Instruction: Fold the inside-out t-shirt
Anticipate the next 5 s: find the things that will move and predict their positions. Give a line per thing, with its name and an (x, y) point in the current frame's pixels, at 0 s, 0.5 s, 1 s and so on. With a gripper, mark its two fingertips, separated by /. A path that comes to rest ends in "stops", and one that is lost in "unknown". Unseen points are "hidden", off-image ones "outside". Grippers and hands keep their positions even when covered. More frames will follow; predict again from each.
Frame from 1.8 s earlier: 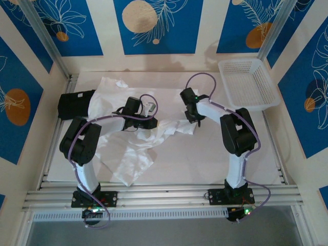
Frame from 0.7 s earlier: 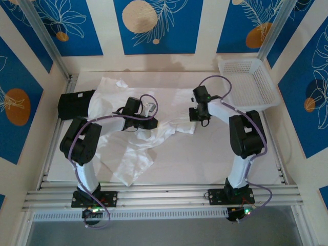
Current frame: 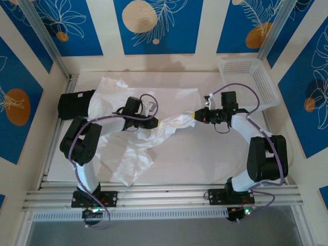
white t-shirt: (133, 121) (133, 121) (133, 121) (133, 121) (133, 121) (133, 121) (141, 107) (154, 107) (152, 114) (146, 95) (135, 104)
robot's left gripper: (159, 123)/(159, 123) (159, 123)/(159, 123) (144, 125)/(150, 126) (126, 168)/(136, 169) (122, 178)/(133, 179) (129, 179)/(130, 179) (116, 134)/(116, 134) (52, 67)/(52, 67) (86, 51)/(86, 51) (71, 56)/(71, 56) (32, 51)/(32, 51)
robot's right gripper: (192, 116)/(193, 116) (191, 112)/(192, 112) (199, 106)/(200, 106) (198, 106)/(199, 106) (199, 105)/(199, 105) (199, 104)/(199, 105) (210, 98)/(210, 99) (239, 77)/(240, 77) (230, 71)/(231, 71) (238, 67)/(238, 67) (265, 74)/(266, 73)

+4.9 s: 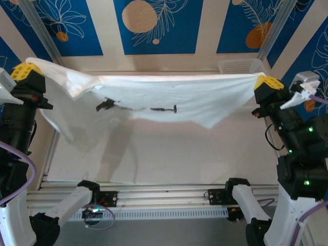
white t-shirt: (133, 101) (142, 115) (149, 124) (148, 122) (148, 120) (148, 120) (153, 119) (155, 118) (155, 118) (156, 115) (163, 114)
robot's left gripper: (35, 60)/(35, 60) (94, 41)/(94, 41) (112, 67)/(124, 66) (115, 108)/(127, 104) (109, 134)/(122, 131) (108, 140)/(122, 137) (110, 152)/(123, 149) (121, 172)/(133, 173) (126, 178)/(131, 179) (129, 154)/(129, 154) (111, 110)/(111, 110)
robot's right gripper: (262, 75)/(262, 75) (237, 56)/(238, 56) (205, 78)/(210, 79) (206, 122)/(215, 125) (206, 138)/(213, 141) (208, 139)/(215, 141) (220, 128)/(220, 128) (220, 122)/(220, 122) (219, 122)/(219, 122) (215, 119)/(216, 119) (237, 100)/(238, 100)

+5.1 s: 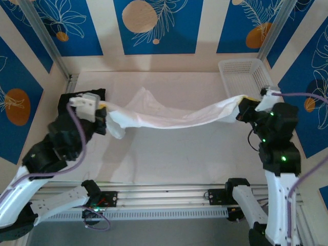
white t-shirt: (164, 114) (170, 123) (162, 105) (159, 85) (159, 97) (159, 110) (159, 114) stops
robot's left gripper: (103, 104)/(103, 104) (85, 62)/(86, 62) (97, 52)/(97, 52) (67, 66)/(67, 66) (71, 46)/(71, 46) (119, 60)/(126, 61) (119, 83)/(133, 83) (123, 116)/(135, 112) (127, 138)/(139, 134) (126, 143)/(139, 141) (124, 143)/(136, 142)
robot's right gripper: (244, 97)/(244, 97) (250, 77)/(250, 78) (237, 68)/(238, 69) (263, 76)/(264, 76) (271, 72)/(271, 72) (218, 70)/(219, 70) (202, 84)/(210, 85) (207, 117)/(215, 120) (218, 130)/(226, 132) (222, 130)/(231, 133) (224, 139)/(231, 142)

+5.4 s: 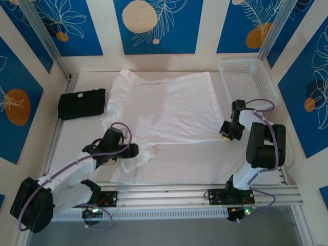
white t-shirt: (160, 114) (160, 114) (160, 115) (163, 117) (164, 112) (165, 106) (165, 104) (165, 103) (164, 102) (164, 102) (165, 110)
robot's left gripper: (125, 150)/(136, 149) (121, 167)/(130, 167) (128, 167)/(128, 167) (130, 169)/(130, 169) (123, 143)/(123, 143) (118, 120)/(118, 120) (118, 113)/(118, 113) (119, 100)/(119, 100) (113, 99)/(121, 96) (120, 115)/(128, 111) (119, 131)/(127, 128)
robot's right gripper: (226, 137)/(226, 137) (225, 133)/(225, 134) (227, 136)/(227, 136) (232, 136)/(232, 136) (230, 126)/(230, 126) (231, 117)/(231, 117) (228, 112)/(228, 113) (223, 103)/(223, 103) (212, 99)/(218, 99) (210, 112)/(216, 111) (216, 128)/(222, 128)

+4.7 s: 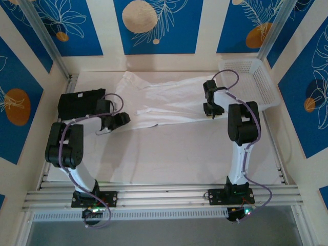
white t-shirt: (164, 103) (166, 116) (166, 118) (166, 118) (166, 117) (166, 117) (166, 117) (166, 117) (166, 117) (166, 119) (165, 125)
robot's left gripper: (120, 124)/(128, 119) (118, 135)/(126, 131) (117, 134)/(124, 129) (117, 135)/(124, 131) (117, 135)/(124, 131) (116, 126)/(124, 122) (123, 111)/(130, 110) (128, 111)/(129, 111) (119, 106)/(123, 105) (119, 113)/(128, 111) (123, 135)/(132, 132)
robot's right gripper: (212, 114)/(217, 114) (212, 131)/(219, 130) (144, 127)/(151, 119) (140, 123)/(141, 123) (164, 102)/(169, 102) (174, 111)/(180, 111) (175, 115)/(182, 115) (176, 116)/(183, 116) (185, 117)/(192, 117) (201, 118)/(213, 120) (203, 130)/(214, 133)

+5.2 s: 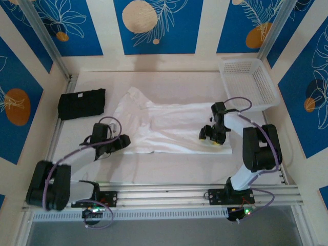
robot's left gripper: (120, 144)/(129, 140) (118, 123)/(128, 119) (121, 124)/(130, 120) (121, 113)/(131, 109) (125, 96)/(134, 94) (126, 95)/(133, 93) (128, 94)/(132, 93) (128, 90)/(132, 89) (126, 92)/(132, 91) (129, 92)/(130, 91) (130, 90)/(130, 90)
robot's right gripper: (202, 139)/(213, 142) (203, 111)/(217, 113) (212, 106)/(225, 108) (208, 105)/(221, 105) (206, 105)/(218, 104) (205, 105)/(218, 104) (205, 105)/(217, 104) (205, 105)/(217, 105) (205, 106)/(217, 105) (205, 106)/(217, 105) (208, 105)/(220, 104)

